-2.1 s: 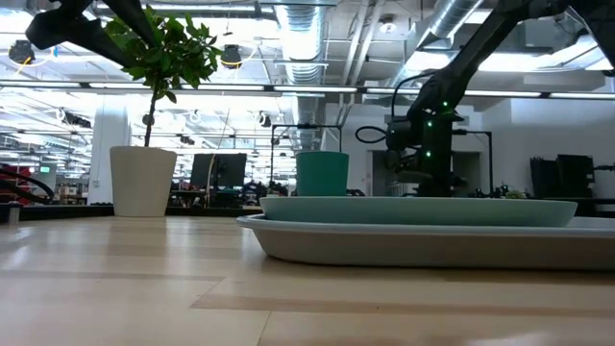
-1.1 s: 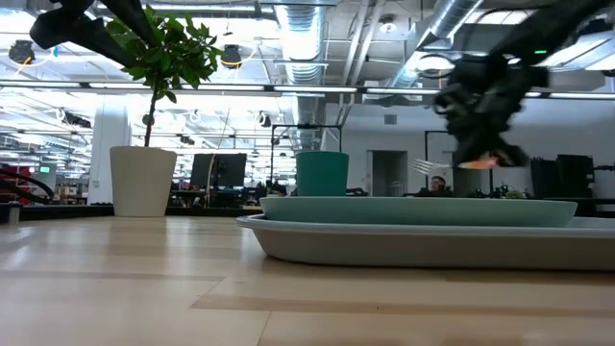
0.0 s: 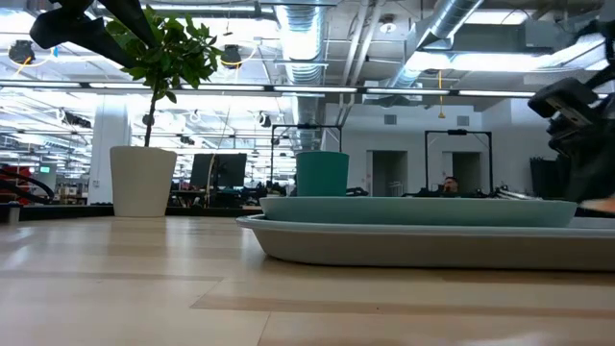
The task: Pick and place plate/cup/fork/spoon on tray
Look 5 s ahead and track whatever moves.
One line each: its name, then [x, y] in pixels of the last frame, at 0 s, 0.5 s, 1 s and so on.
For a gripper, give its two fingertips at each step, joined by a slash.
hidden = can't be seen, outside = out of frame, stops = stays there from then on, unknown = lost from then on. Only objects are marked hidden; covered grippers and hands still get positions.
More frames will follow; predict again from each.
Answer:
fork with orange handle: [565, 201] [569, 219] [564, 215] [559, 211] [555, 208] hidden hidden hidden hidden hidden hidden
light grey tray: [450, 242] [450, 242] [444, 242] [437, 242] [432, 242] stops
pale green plate: [418, 212] [418, 212] [412, 212] [406, 212] [401, 212] stops
robot's right gripper: [568, 205]/[568, 205] [560, 224]/[560, 224] [551, 239]/[553, 240] [541, 199]/[542, 199] [573, 223]/[574, 223] [577, 235]/[578, 236] [578, 235]/[583, 239] [573, 231]/[588, 242] [584, 214]/[600, 225] [574, 198]/[588, 205] [567, 222]/[581, 229]

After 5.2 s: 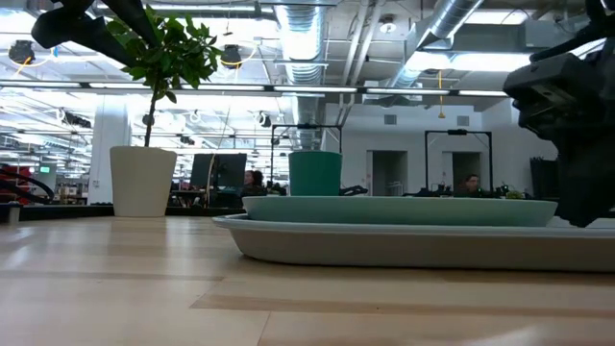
robot's right gripper: [566, 218]/[580, 225] [592, 237]/[607, 245] [612, 243]/outside outside [575, 195]/[588, 203] outside outside outside outside outside outside

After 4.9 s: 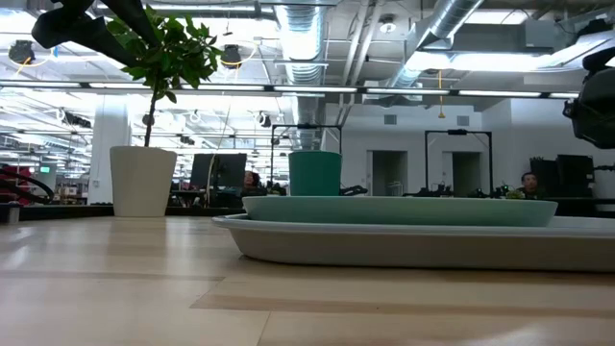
robot's left gripper: [138, 66]/[158, 48] [138, 66]/[159, 48] [141, 64]/[162, 44] [189, 70]/[209, 53] [261, 137]/[276, 122] [279, 184]/[291, 179] [280, 214]/[289, 214] [275, 230]/[276, 230] [270, 214]/[270, 214] [272, 185]/[272, 185] [265, 189]/[265, 189]
robot's right gripper: outside outside [546, 105]/[554, 111] [416, 95]/[424, 102] [414, 85]/[424, 97] [412, 88]/[423, 100] [410, 92]/[421, 103] [409, 94]/[421, 104] [410, 94]/[421, 104] [402, 94]/[413, 103] [401, 94]/[411, 104]

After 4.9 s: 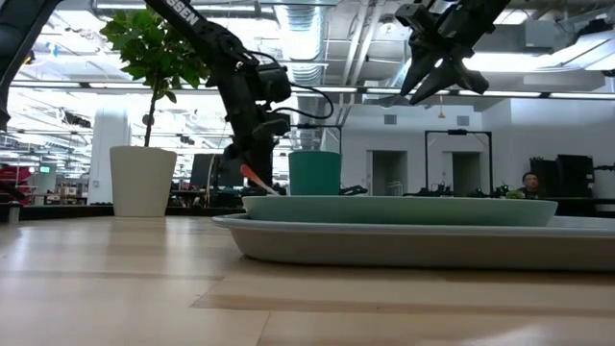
spoon with red handle: [264, 185] hidden hidden hidden hidden [257, 176] [269, 131] [276, 104] [273, 107] [266, 112] [266, 112]
robot's left gripper: [269, 185]/[269, 185] [250, 209]/[250, 209] [251, 215]/[253, 215] [246, 231]/[254, 232] [252, 225]/[252, 225] [260, 172]/[260, 172] [275, 113]/[275, 113] [280, 106]/[280, 106] [272, 112]/[272, 112] stops
robot's right gripper: [401, 94]/[411, 104] [401, 95]/[411, 104] [401, 94]/[411, 104] [402, 94]/[412, 103] [403, 95]/[413, 104] [401, 95]/[411, 104] [367, 56]/[375, 69] [352, 66]/[358, 79] [322, 72]/[329, 85] [306, 88]/[313, 99] [311, 95]/[313, 98]

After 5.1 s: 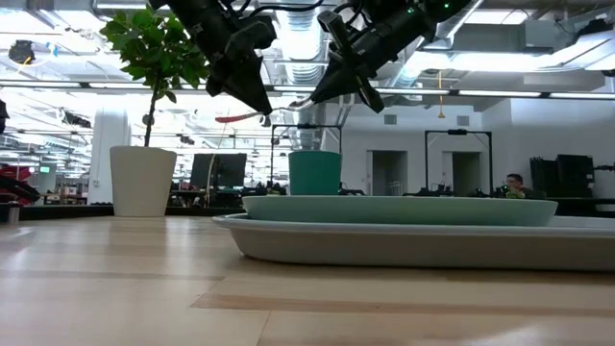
spoon with red handle: [266, 112] [280, 109] [379, 93] [500, 60] [573, 87] [581, 137] [582, 190] [588, 201] [585, 211] [577, 218] [572, 220]
robot's left gripper: [270, 113]/[270, 113] [274, 102]/[277, 98] [262, 72]/[271, 55] [262, 72]/[270, 56] [262, 72]/[270, 57] [261, 73]/[270, 59] [260, 75]/[269, 62] [257, 77]/[266, 65] [256, 78]/[266, 65] stops
robot's right gripper: [312, 96]/[313, 97] [321, 97]/[321, 98] [390, 93]/[390, 93] [491, 60]/[491, 60] [563, 82]/[563, 82] [598, 130]/[597, 131] [573, 179]/[573, 179] [578, 192]/[578, 193] [572, 204]/[572, 205] [560, 211]/[560, 212] [556, 214]/[555, 216]

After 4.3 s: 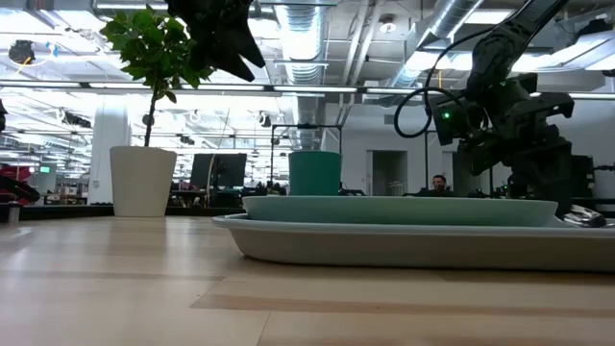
spoon with red handle: [578, 217] [574, 219] [570, 222] [567, 224] [564, 226] stops
robot's left gripper: [254, 80]/[264, 67] [253, 81]/[262, 69] [253, 81]/[262, 69] [253, 81]/[262, 69] [253, 81]/[262, 69] [264, 68]/[272, 52] outside outside outside [180, 11]/outside [168, 17]/outside
robot's right gripper: [567, 209]/[567, 210] [556, 214]/[556, 215] [557, 214]/[556, 218] [571, 215]/[570, 218] [561, 214]/[560, 217] [495, 158]/[496, 163] outside outside outside outside outside/[501, 3]

